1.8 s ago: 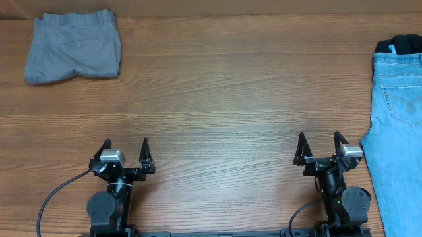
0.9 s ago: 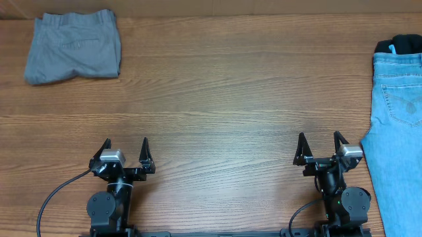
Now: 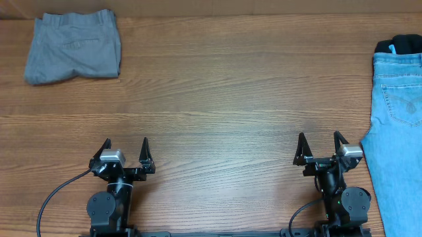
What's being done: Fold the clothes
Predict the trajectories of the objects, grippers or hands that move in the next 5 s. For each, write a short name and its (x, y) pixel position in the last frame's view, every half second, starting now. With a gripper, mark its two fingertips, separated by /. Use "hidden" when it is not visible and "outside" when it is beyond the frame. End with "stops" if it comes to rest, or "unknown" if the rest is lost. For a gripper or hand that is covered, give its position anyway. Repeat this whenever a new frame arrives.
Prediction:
robot's right gripper: (301, 134)/(334, 133) (301, 134)/(334, 133) (301, 134)/(334, 133) (301, 134)/(334, 133) (289, 142)/(323, 125) (301, 132)/(343, 115) (339, 56)/(380, 60) (353, 53)/(388, 59) (357, 65)/(389, 70) (359, 60)/(391, 68) (364, 49)/(396, 58)

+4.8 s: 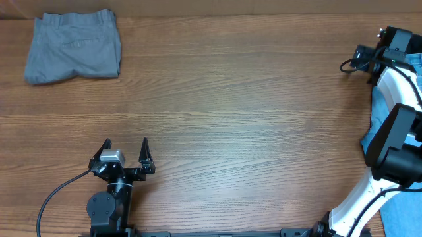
robot's right gripper: (361, 56)/(393, 65) (366, 47)/(397, 56) stops

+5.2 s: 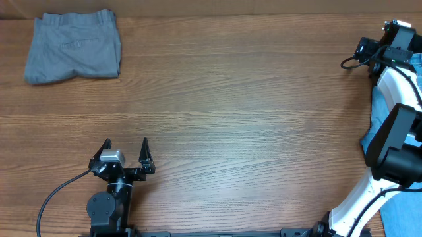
robot's right gripper: (366, 47)/(397, 56) (366, 47)/(397, 56) (365, 47)/(397, 56) (359, 44)/(390, 53) (361, 41)/(394, 49) (343, 44)/(373, 53) (350, 60)/(377, 78) (377, 55)/(397, 77) (368, 73)/(383, 89) (380, 88)/(380, 88) (378, 75)/(380, 77)

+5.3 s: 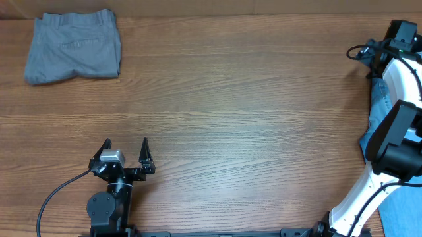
blue jeans: (399, 146) (399, 147) (398, 147) (361, 147) (320, 147) (293, 147) (293, 147) (280, 154) (272, 159) stops
robot's right gripper: (366, 52)/(388, 68) (366, 69)/(382, 81) (377, 75)/(378, 76) (284, 38)/(285, 38) (221, 58)/(236, 53) (251, 49)/(265, 49) (224, 77)/(227, 77) (194, 94)/(194, 94) (203, 88)/(207, 88) (250, 50)/(270, 53) (213, 90)/(233, 85)

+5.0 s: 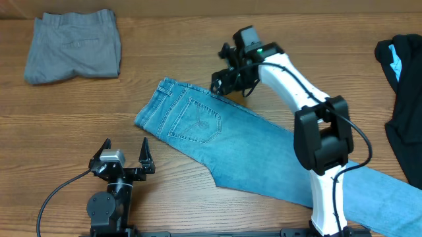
blue jeans: (270, 160) (267, 163) (255, 177) stops
robot's right gripper: (211, 92)/(231, 86) (203, 103)/(208, 101) (174, 124)/(183, 114) (232, 65)/(253, 67) (294, 63)/(324, 84) (291, 85)/(315, 109) (299, 80)/(338, 98) (371, 103)/(414, 131) (387, 159)/(392, 197) (369, 162)/(368, 193) (363, 166)/(364, 189)

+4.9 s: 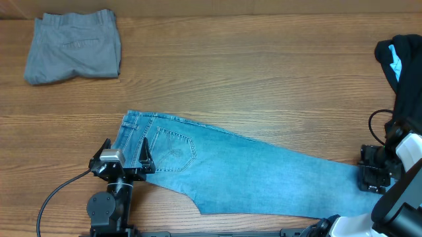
blue jeans: (253, 177) (253, 177) (243, 147) (237, 129) (237, 129) (237, 129) (237, 129) (237, 129) (237, 129) (235, 128) (218, 114)
robot's left gripper: (110, 140)/(145, 138) (110, 140)/(145, 138) (110, 140)/(145, 138) (110, 140)/(145, 138) (110, 140)/(145, 138) (108, 136)/(143, 135) (107, 132)/(141, 130) (99, 111)/(131, 98) (94, 141)/(118, 120) (123, 136)/(127, 132) (105, 91)/(106, 91)
robot's right gripper: (363, 164)/(363, 191) (363, 179)/(364, 180) (350, 97)/(350, 97) (355, 63)/(364, 84) (342, 31)/(350, 48) (347, 25)/(352, 42) (330, 45)/(338, 61) (326, 59)/(337, 76) (324, 65)/(336, 82) (325, 66)/(337, 83) (330, 61)/(343, 79)

